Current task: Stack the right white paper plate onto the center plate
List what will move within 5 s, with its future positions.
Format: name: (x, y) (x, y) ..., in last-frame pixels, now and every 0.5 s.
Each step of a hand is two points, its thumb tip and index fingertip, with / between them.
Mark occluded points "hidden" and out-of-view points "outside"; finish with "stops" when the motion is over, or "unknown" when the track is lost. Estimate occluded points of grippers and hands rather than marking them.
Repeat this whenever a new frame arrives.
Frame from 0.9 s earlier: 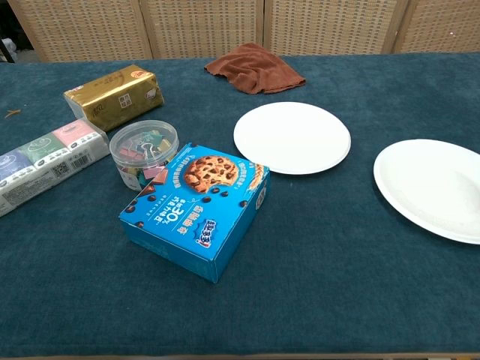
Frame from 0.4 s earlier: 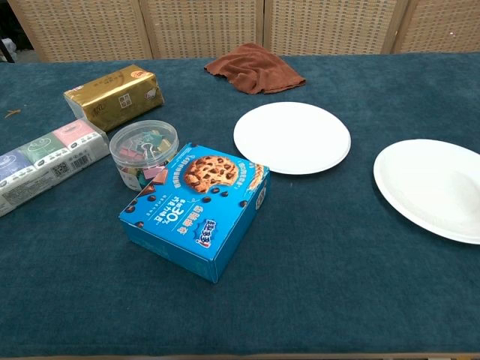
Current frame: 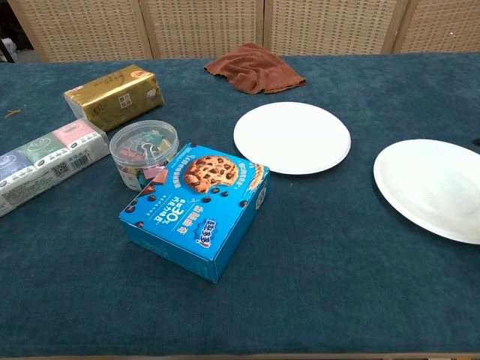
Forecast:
white paper plate: (451, 192) (451, 192) (450, 191) (444, 179) (444, 178) (443, 172) (442, 157) (428, 126) (360, 118) (308, 124) (305, 126)
five-fingered robot hand: outside (478, 246)/(421, 166) (469, 245)/(418, 166) (461, 223)/(427, 175) (462, 217)/(449, 193) (465, 211)/(474, 203) (464, 202)/(475, 195) (448, 174)/(460, 167) (386, 160)/(393, 151) (335, 156)/(339, 148) (330, 156)/(334, 148)

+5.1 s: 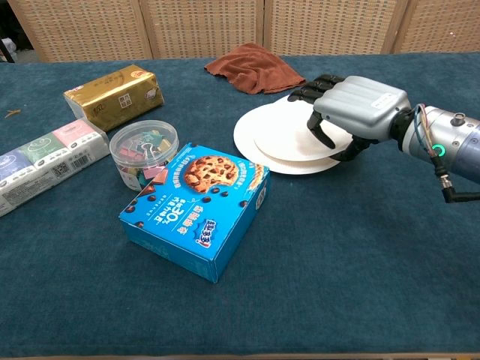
white paper plate: (305, 127) (319, 133) (323, 134) (331, 133) (332, 133) (332, 133) (332, 133) (319, 133) (299, 134) (293, 134) (291, 137)
five-fingered robot hand: (329, 156)/(333, 148) (345, 160)/(349, 152) (357, 164)/(301, 101) (378, 158)/(312, 98) (416, 143)/(349, 82) (406, 123)/(373, 76) (384, 116)/(365, 92) (360, 121)/(342, 97) (341, 126)/(325, 103) (330, 132)/(315, 102) (331, 151)/(315, 101)

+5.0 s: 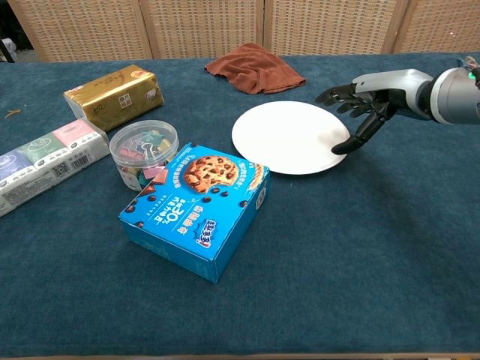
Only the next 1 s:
five-fingered robot hand: (331, 151)/(315, 101) (351, 135)/(330, 74) outside

